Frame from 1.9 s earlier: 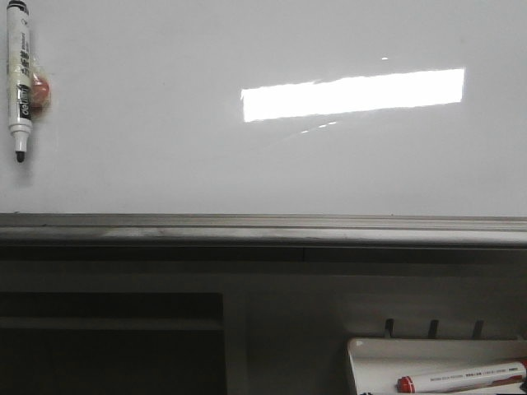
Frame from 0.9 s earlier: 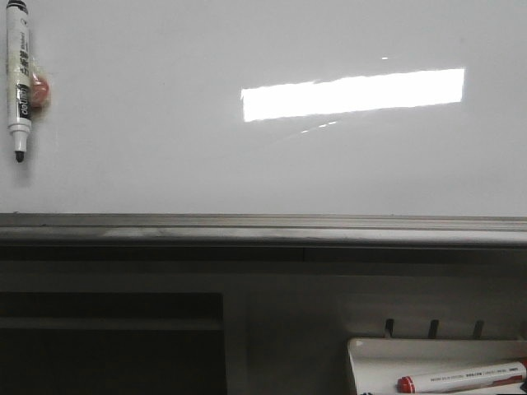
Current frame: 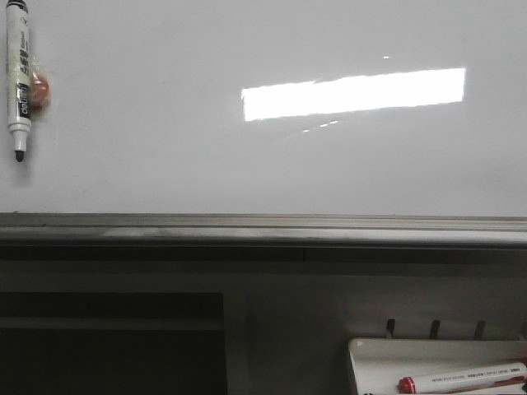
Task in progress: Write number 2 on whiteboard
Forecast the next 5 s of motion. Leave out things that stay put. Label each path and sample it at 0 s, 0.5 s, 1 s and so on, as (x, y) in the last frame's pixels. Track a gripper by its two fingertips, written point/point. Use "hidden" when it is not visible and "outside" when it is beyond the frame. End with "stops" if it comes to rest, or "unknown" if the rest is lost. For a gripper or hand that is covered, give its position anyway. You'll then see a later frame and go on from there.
black whiteboard marker with taped red magnet: (21, 79) (21, 79) (21, 79) (21, 79) (21, 79) (21, 79) (31, 68) (40, 27) (156, 60) (206, 118) (206, 118)
left gripper: outside outside outside outside (12, 84)/(0, 53) (52, 108)/(22, 63) (57, 115)/(29, 70) (49, 90)/(21, 72) (121, 158)/(99, 111) (143, 211)/(128, 162) (143, 211)/(128, 162)
right gripper: outside outside outside outside outside outside outside outside outside (492, 21)/(502, 8) (298, 48)/(313, 35)

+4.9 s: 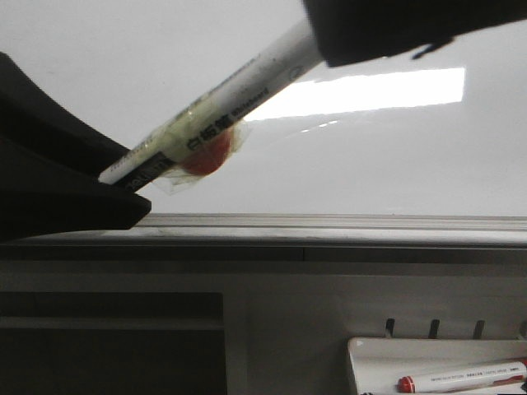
black whiteboard marker with taped red magnet: (206, 118) (206, 118) (206, 118) (214, 97) (222, 77) (227, 60) (223, 57) (219, 37) (224, 17) (240, 15) (256, 14)
left gripper: (143, 211)/(128, 162) (143, 211)/(128, 162) (130, 202)/(124, 145) outside outside outside outside outside outside outside outside
right gripper: (319, 39)/(333, 25) (214, 86)/(232, 78) (217, 80)/(234, 84) (229, 59)/(245, 63) (242, 38)/(256, 43) (250, 21)/(264, 26) (244, 21)/(259, 25) (240, 10)/(254, 12) (246, 0)/(259, 0) (260, 0)/(273, 0) (274, 0)/(286, 0)

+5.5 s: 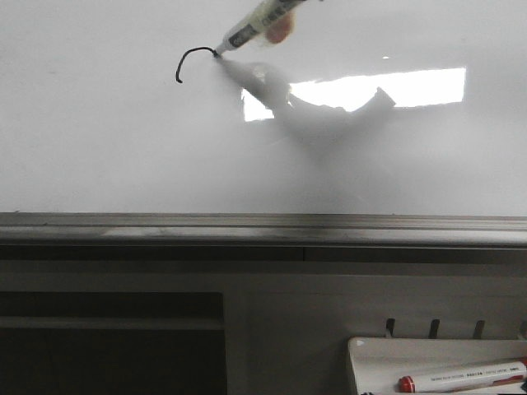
black whiteboard marker with taped red magnet: (268, 15) (240, 87) (269, 112) (292, 111) (244, 105) (185, 100) (161, 93) (151, 91) (149, 86) (97, 50) (48, 64)
left gripper: outside outside outside outside outside (67, 120)/(52, 49) (126, 151)/(116, 82) (135, 156)/(117, 99) (133, 154)/(110, 105) (105, 106)/(71, 78) (69, 112)/(36, 64)
right gripper: (285, 0)/(296, 0) (253, 66)/(265, 67) (287, 92)/(299, 92) (315, 89)/(326, 90) (265, 78)/(278, 80) (202, 66)/(216, 70) (176, 56)/(191, 62) (164, 52)/(180, 58) (157, 47)/(177, 52) outside outside

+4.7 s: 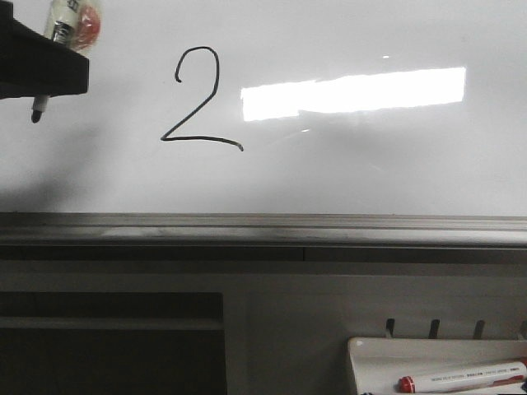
black whiteboard marker with taped red magnet: (63, 27) (38, 89) (43, 102) stops
left gripper: (86, 75)/(45, 59) (58, 137)/(30, 67) (62, 148)/(40, 82) (74, 137)/(42, 76) (65, 132)/(26, 66) (52, 105)/(10, 108) (23, 54)/(0, 95) outside outside outside outside

